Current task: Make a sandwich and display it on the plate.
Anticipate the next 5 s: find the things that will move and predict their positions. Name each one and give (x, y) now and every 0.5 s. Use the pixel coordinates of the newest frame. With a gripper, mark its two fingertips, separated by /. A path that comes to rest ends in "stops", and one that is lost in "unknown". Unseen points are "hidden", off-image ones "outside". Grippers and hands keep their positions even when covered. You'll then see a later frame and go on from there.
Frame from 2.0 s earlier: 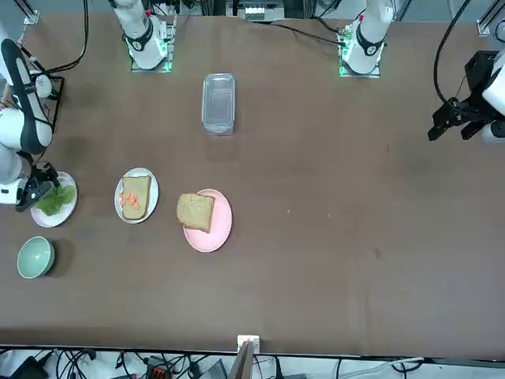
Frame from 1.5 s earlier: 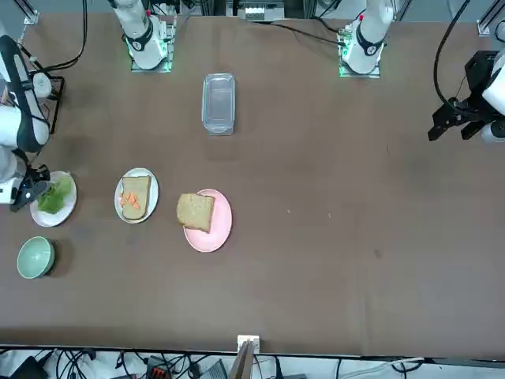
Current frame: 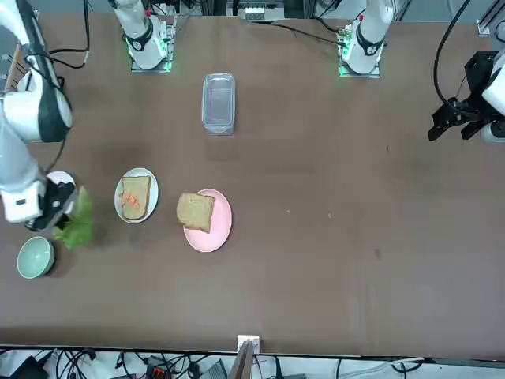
green lettuce leaf: (75, 221) (111, 218) (136, 212) (133, 205) (129, 198) (135, 198) stops
left gripper: (69, 211)/(66, 217) (105, 209)/(103, 215) (130, 204)/(128, 209) (128, 199)/(125, 205) (123, 195)/(121, 201) (129, 195)/(127, 201) (131, 193)/(127, 202) (131, 189)/(125, 206) (132, 185)/(123, 210) (129, 184)/(118, 213) (123, 187)/(109, 216)

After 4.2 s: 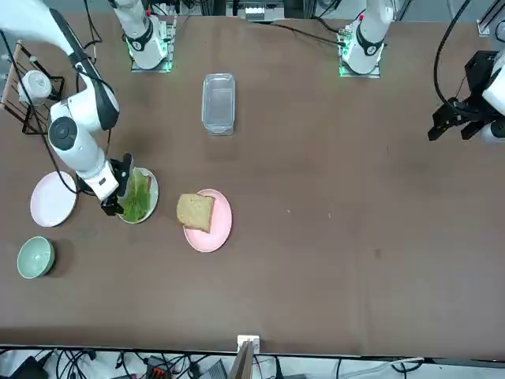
plain bread slice: (196, 212) (196, 212) (196, 212) (196, 212) (196, 212) (196, 212) (196, 212) (196, 212) (195, 212) (193, 211) (184, 205)
left gripper: (133, 183)/(122, 212) (126, 185)/(114, 215) (128, 189)/(113, 217) (154, 197)/(134, 217) (170, 204)/(156, 214) (179, 216)/(173, 218) (183, 216)/(178, 218) (186, 212)/(181, 216) (187, 211)/(183, 214) (184, 209)/(182, 212) (175, 202)/(173, 206)

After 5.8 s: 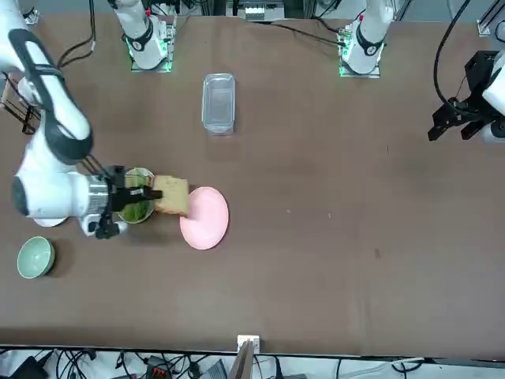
plain bread slice: (171, 195) (151, 194) (131, 194) (126, 189) (126, 184) (127, 182) (128, 182) (129, 183) (130, 183) (130, 184) (128, 189)
left gripper: (163, 193)/(161, 197) (142, 193)/(139, 198) (120, 192)/(117, 198) (114, 188)/(111, 195) (113, 184)/(111, 191) (115, 182)/(112, 190) (116, 182)/(114, 190) (117, 182)/(115, 190) (118, 182)/(116, 192) (119, 181)/(116, 197) (118, 182)/(113, 205)

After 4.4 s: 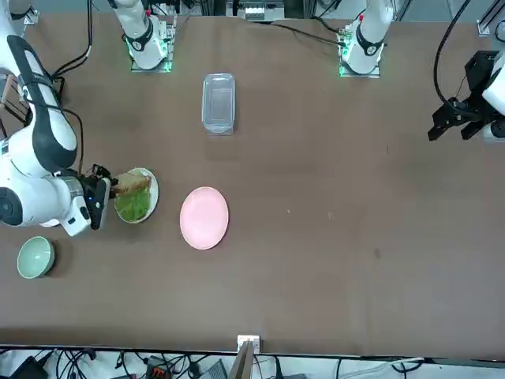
plain bread slice: (130, 183) (130, 186) (122, 200) stops
left gripper: (118, 181)/(116, 195) (119, 180)/(115, 202) (113, 186)/(107, 216) (110, 191)/(101, 221) (104, 196)/(91, 224) (77, 196)/(56, 220) (49, 189)/(18, 205) (45, 179)/(13, 188) (42, 168)/(8, 170) (45, 149)/(11, 148) (49, 133)/(15, 131)

